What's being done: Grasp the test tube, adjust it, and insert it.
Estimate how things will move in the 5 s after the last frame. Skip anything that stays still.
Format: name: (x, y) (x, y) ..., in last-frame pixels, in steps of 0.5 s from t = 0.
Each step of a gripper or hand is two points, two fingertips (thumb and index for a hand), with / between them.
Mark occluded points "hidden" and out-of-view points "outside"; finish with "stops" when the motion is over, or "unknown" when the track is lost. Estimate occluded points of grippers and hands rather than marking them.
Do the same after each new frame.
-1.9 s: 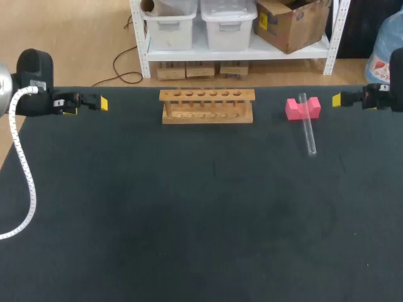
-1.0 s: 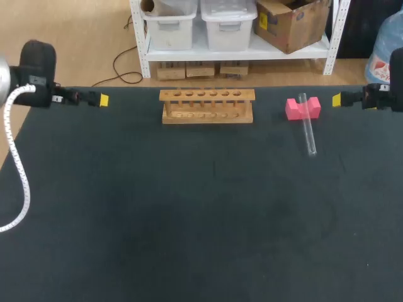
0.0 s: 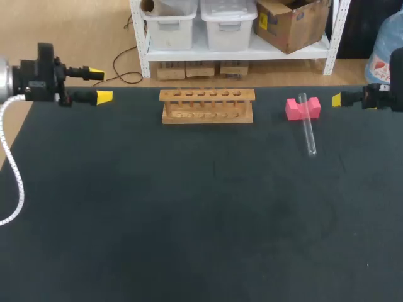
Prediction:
robot's left gripper: (102, 77)/(108, 95) (117, 79)/(121, 97) stops
robot's right gripper: (335, 103)/(363, 105) (335, 103)/(363, 105) (335, 103)/(363, 105) (338, 103)/(367, 98) (318, 92)/(350, 86) (298, 100)/(331, 95) (301, 115)/(334, 110) (295, 125)/(329, 117) (295, 127)/(329, 120) stops

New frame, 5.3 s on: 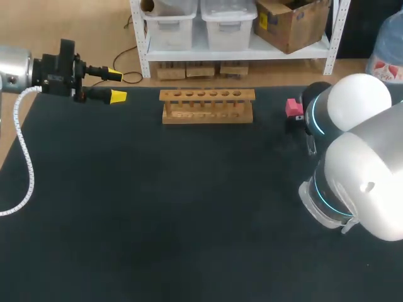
clear glass test tube: (307, 125) (307, 125) (307, 125) (309, 125) (306, 121) (294, 113) (270, 105) (251, 99) (241, 98) (237, 100) (235, 105)
robot's right gripper: (293, 127)/(327, 124) (298, 127)/(321, 125) (301, 126)/(314, 125) (304, 126)/(311, 126) (304, 122)/(312, 122) (293, 114)/(301, 114) (265, 105)/(273, 105) (245, 101)/(252, 100) (233, 102)/(241, 101) (231, 105)/(239, 104) (227, 107)/(235, 107)

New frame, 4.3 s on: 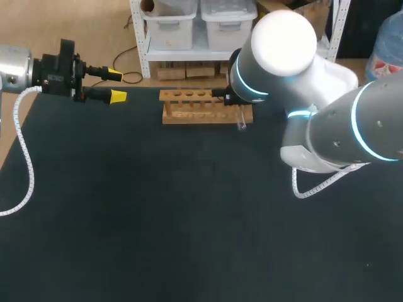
clear glass test tube: (238, 98) (236, 103) (234, 108) (232, 113) (239, 107) (244, 103) stops
human hand: outside outside outside outside outside outside outside (248, 89)/(244, 104) (247, 88)/(240, 104) (326, 54)/(324, 69) outside
robot's right gripper: (232, 103)/(239, 103) (228, 106)/(236, 105) (227, 109)/(234, 109) (227, 112)/(235, 112) (230, 107)/(238, 107) (240, 101)/(248, 101) stops

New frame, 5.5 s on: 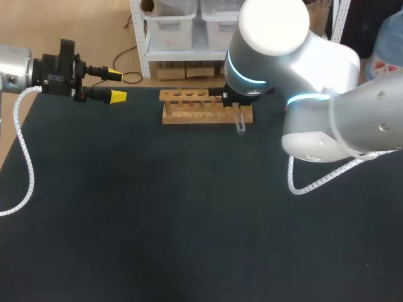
clear glass test tube: (237, 104) (231, 104) (230, 104) (229, 109) (228, 113) (227, 112) (230, 107) (239, 103) (244, 102) stops
robot's right gripper: (232, 105)/(240, 105) (227, 106)/(235, 106) (226, 106)/(234, 105) (225, 109)/(233, 109) (224, 113)/(232, 112) (224, 112)/(231, 112) (225, 107)/(233, 107) (235, 100)/(244, 100) (240, 99)/(249, 99) stops

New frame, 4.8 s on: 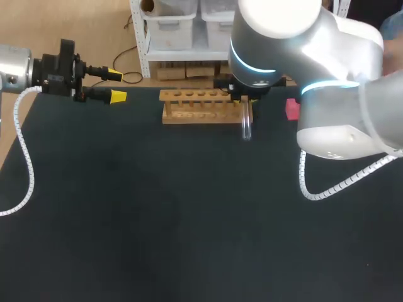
clear glass test tube: (245, 103) (245, 103) (246, 100) (246, 101) (245, 103) (239, 105) (233, 107) (231, 108) (229, 112) (228, 115) (230, 109)
human hand: (365, 62)/(359, 75) (252, 93)/(242, 108) (255, 95)/(244, 110) outside outside outside outside outside outside outside outside
robot's right gripper: (241, 100)/(250, 99) (241, 100)/(250, 99) (241, 100)/(250, 99) (241, 100)/(250, 99) (240, 100)/(249, 100) (233, 106)/(241, 105) (228, 107)/(235, 107) (226, 109)/(234, 108) (223, 113)/(230, 113) (222, 115)/(229, 114) (226, 108)/(234, 108)

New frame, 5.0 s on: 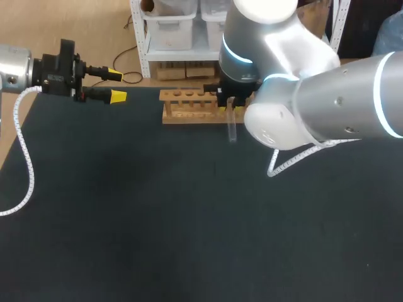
clear glass test tube: (230, 109) (238, 105) (244, 105) (243, 104) (244, 103) (247, 78) (247, 50) (240, 35) (234, 45) (233, 48) (232, 50)
robot's right gripper: (226, 108)/(234, 108) (233, 104)/(242, 104) (238, 104)/(246, 103) (238, 104)/(246, 104) (238, 100)/(247, 100) (241, 79)/(250, 79) (238, 53)/(246, 53) (233, 48)/(241, 49) (227, 55)/(236, 55) (226, 56)/(234, 57) (226, 59)/(234, 59)

